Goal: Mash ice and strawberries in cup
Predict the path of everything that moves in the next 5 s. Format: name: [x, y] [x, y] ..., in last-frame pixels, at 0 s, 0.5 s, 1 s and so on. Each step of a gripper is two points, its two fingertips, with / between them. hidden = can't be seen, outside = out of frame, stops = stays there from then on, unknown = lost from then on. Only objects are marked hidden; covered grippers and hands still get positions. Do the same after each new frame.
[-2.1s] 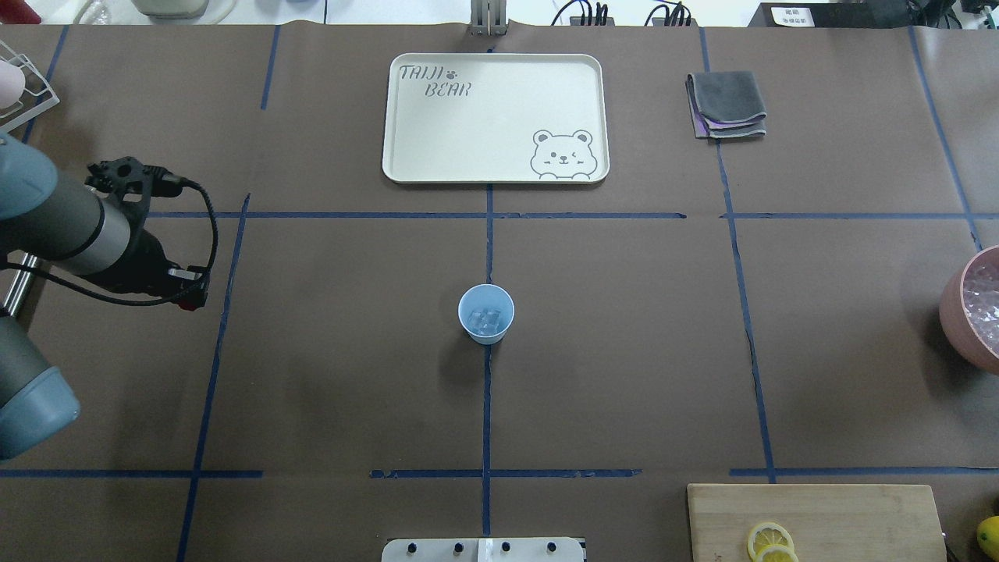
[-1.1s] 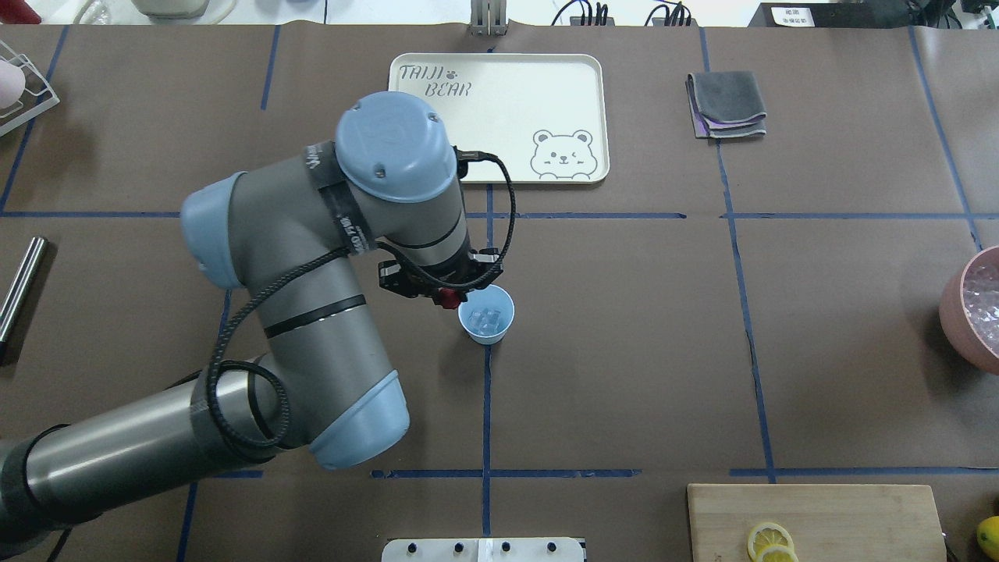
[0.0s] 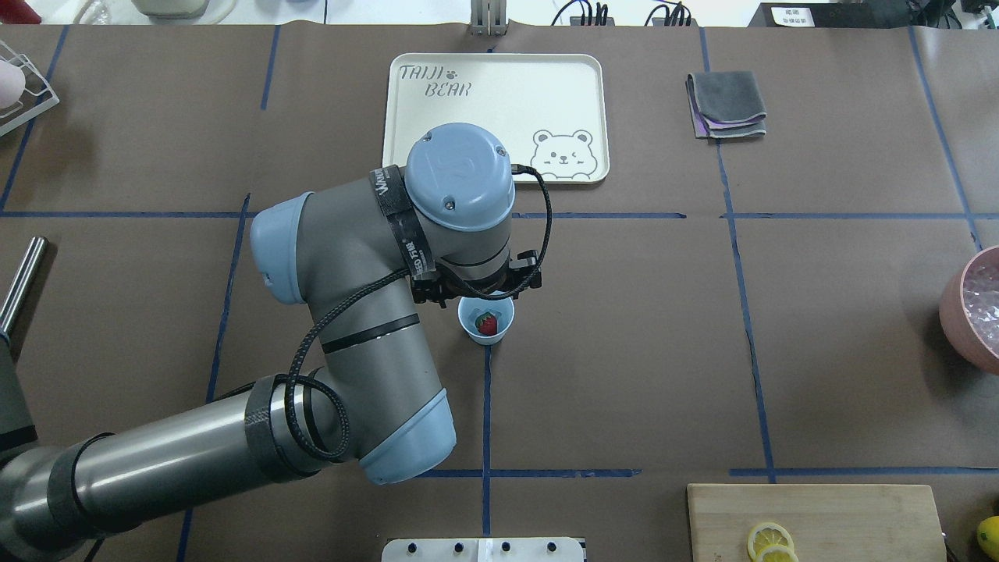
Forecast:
steel muddler with black tip: [17, 298] [17, 298] [17, 298] [17, 298] [17, 298] [17, 298] [17, 298] [17, 298] [17, 298] [19, 297] [32, 263]
robot's left gripper: [450, 301]/[507, 295] [326, 272]/[392, 276] [83, 207]/[149, 225] outside outside outside/[6, 244] outside/[49, 266] [3, 271]/[55, 277] [3, 275]/[56, 281] [25, 279]/[47, 282] [43, 243]/[59, 246]

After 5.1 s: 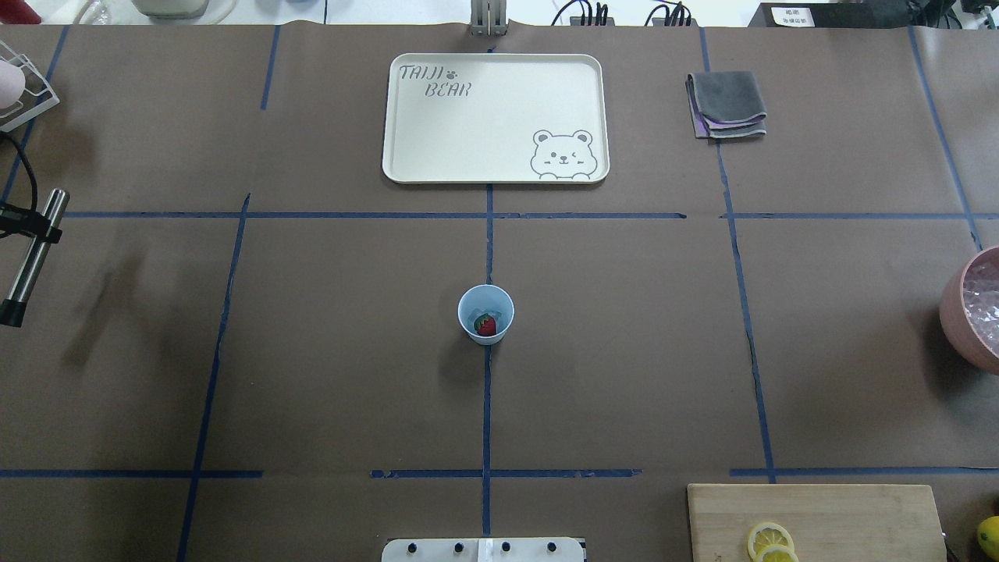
steel muddler with black tip: [34, 258] [83, 187] [179, 163] [282, 147] [404, 208] [449, 238] [472, 257] [483, 272] [495, 281] [518, 248] [503, 217]
robot's left gripper: [47, 233]/[62, 237] [98, 159]/[109, 168] [170, 124]/[179, 136] [288, 117]/[294, 133] [421, 191]/[428, 208] [459, 210]/[467, 227] [482, 235]/[491, 252] [486, 248]/[495, 263] [501, 264]/[511, 281] [526, 223]/[538, 240] [519, 189]/[534, 204]

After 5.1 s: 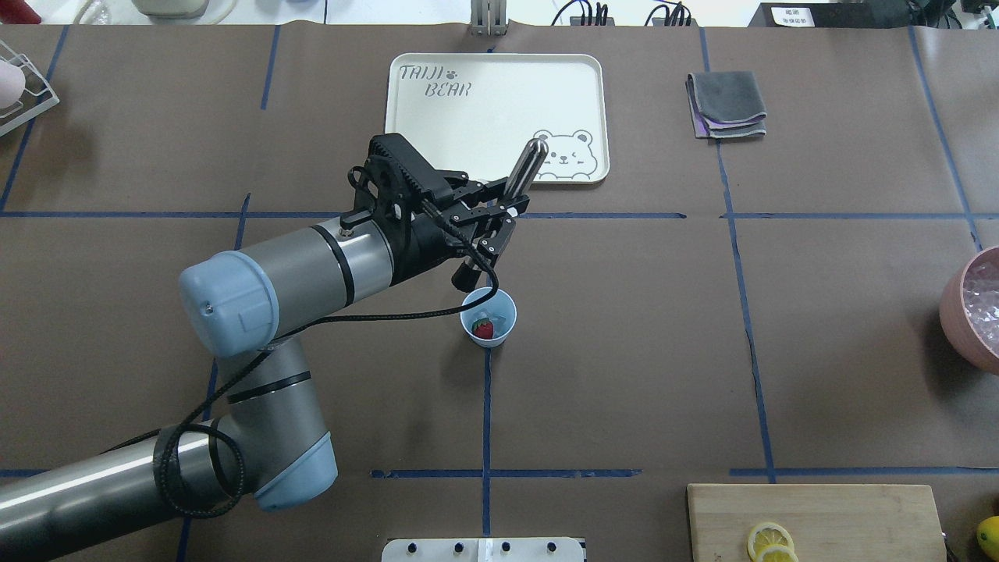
steel muddler with black tip: [501, 214] [404, 214] [225, 199] [71, 219] [9, 248] [1, 263] [5, 277] [9, 286] stops
robot's left gripper: [513, 187]/[528, 202] [423, 185]/[439, 198] [244, 169]/[263, 178] [54, 182]/[77, 185] [3, 230]/[25, 233] outside/[19, 256] outside/[23, 261] outside/[28, 263] outside outside outside

